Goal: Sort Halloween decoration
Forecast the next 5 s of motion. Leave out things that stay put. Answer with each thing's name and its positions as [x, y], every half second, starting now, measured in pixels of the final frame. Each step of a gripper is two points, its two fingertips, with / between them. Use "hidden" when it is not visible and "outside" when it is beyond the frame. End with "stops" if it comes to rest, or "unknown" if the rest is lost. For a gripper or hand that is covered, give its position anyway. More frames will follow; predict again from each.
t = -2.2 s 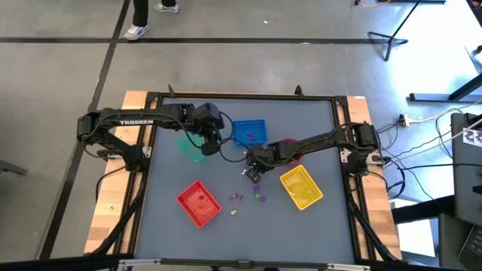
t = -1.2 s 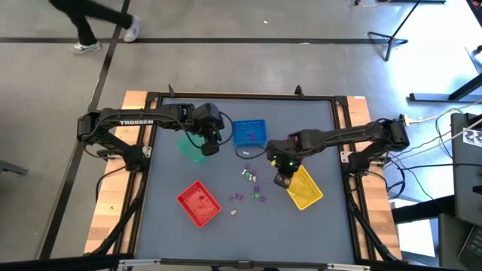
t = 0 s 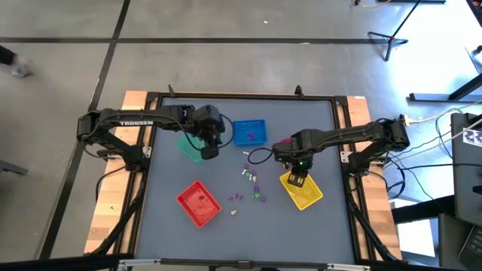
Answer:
robot's left gripper: [221, 138]/[222, 144] [235, 157]/[234, 164] [246, 172]/[245, 179] [251, 171]/[250, 178] [252, 171]/[251, 177] [250, 173]/[249, 179] stops

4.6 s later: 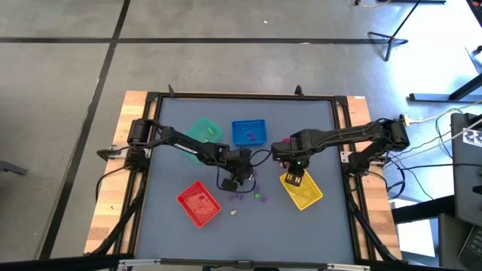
robot's left gripper: [249, 172]/[246, 177] [249, 171]/[247, 176] [248, 167]/[247, 173] [249, 166]/[248, 172] [249, 168]/[249, 171] [249, 168]/[249, 170] [247, 161]/[247, 163] [231, 152]/[231, 153] [235, 152]/[235, 153] [232, 159]/[232, 161] [201, 144]/[201, 145]
robot's right gripper: [295, 173]/[297, 168] [294, 173]/[296, 168] [294, 173]/[296, 168] [294, 173]/[296, 168] [294, 173]/[296, 168] [294, 173]/[296, 168] [295, 174]/[297, 168] [288, 173]/[290, 168] [278, 171]/[279, 166] [265, 153]/[267, 148] [264, 154]/[266, 149]

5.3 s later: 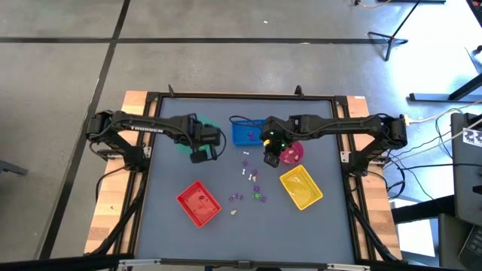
robot's left gripper: [198, 137]/[198, 139] [196, 133]/[199, 140] [194, 135]/[197, 141] [201, 149]/[203, 155] [208, 150]/[210, 157] stops
robot's right gripper: [264, 154]/[266, 149] [264, 154]/[266, 149] [265, 154]/[267, 149] [262, 156]/[265, 148] [260, 167]/[258, 157] [257, 174]/[254, 164] [256, 174]/[252, 165] [257, 175]/[253, 165] [258, 176]/[253, 167] stops

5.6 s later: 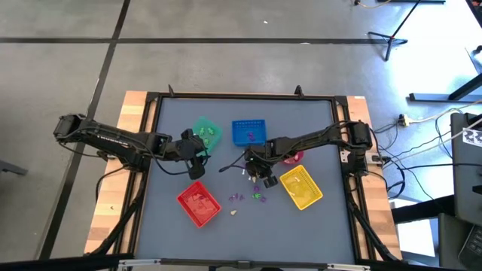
robot's left gripper: [209, 150]/[211, 157] [209, 150]/[211, 157] [209, 150]/[211, 157] [209, 150]/[211, 157] [209, 150]/[211, 157] [210, 150]/[211, 157] [210, 150]/[212, 157] [217, 151]/[218, 157] [226, 152]/[227, 159] [235, 163]/[235, 171] [235, 164]/[235, 171]
robot's right gripper: [257, 174]/[256, 171] [257, 173]/[256, 170] [257, 166]/[255, 163] [252, 143]/[251, 140] [252, 135]/[251, 132] [252, 134]/[251, 130] [253, 136]/[251, 127] [258, 138]/[256, 129] [269, 138]/[268, 128] [271, 143]/[271, 133] [260, 157]/[257, 148]

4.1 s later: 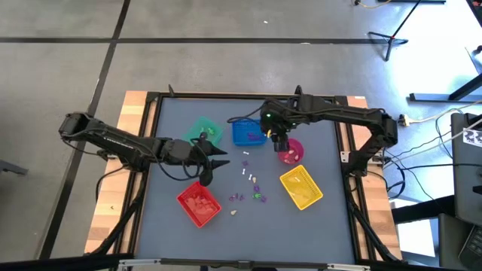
robot's left gripper: [229, 155]/[230, 162] [235, 164]/[235, 171] stops
robot's right gripper: [271, 138]/[270, 128] [271, 147]/[269, 137] [258, 158]/[255, 148] [252, 162]/[251, 152] [250, 158]/[252, 149] [249, 158]/[251, 150] [248, 156]/[250, 148] [248, 154]/[249, 150] stops

